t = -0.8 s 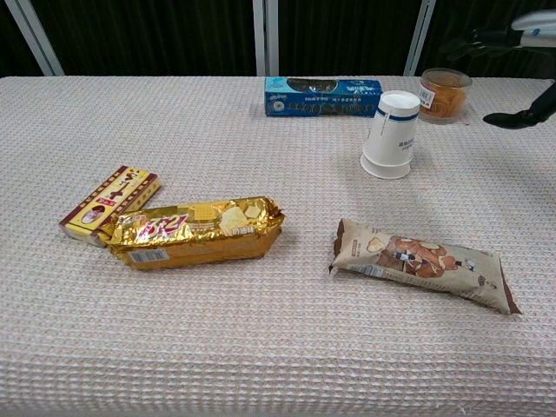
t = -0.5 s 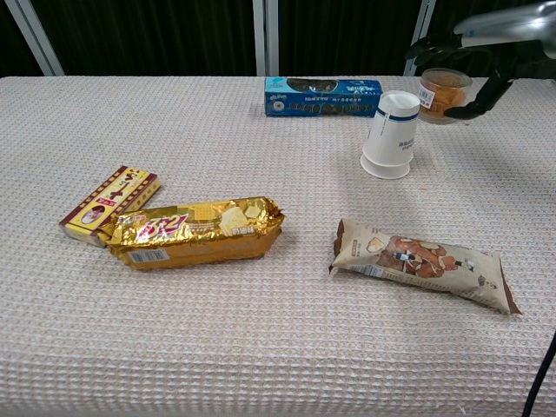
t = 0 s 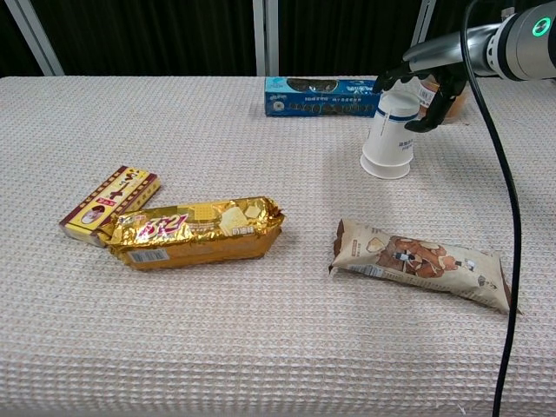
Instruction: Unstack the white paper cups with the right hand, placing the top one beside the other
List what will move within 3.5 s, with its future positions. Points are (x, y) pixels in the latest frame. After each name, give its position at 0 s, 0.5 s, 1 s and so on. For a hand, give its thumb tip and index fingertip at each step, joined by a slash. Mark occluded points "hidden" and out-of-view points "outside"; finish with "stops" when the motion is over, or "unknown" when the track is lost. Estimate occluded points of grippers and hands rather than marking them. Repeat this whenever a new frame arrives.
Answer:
white paper cup: (392, 129) (392, 129) (397, 113) (382, 67) (352, 94) (345, 135) (344, 141) (342, 142)
right robot hand: (406, 126)/(374, 90) (406, 119)/(381, 92) (412, 98)/(390, 72) (401, 46)/(379, 24) (368, 77)/(346, 55) (357, 124)/(336, 99) (371, 120)/(342, 83) outside

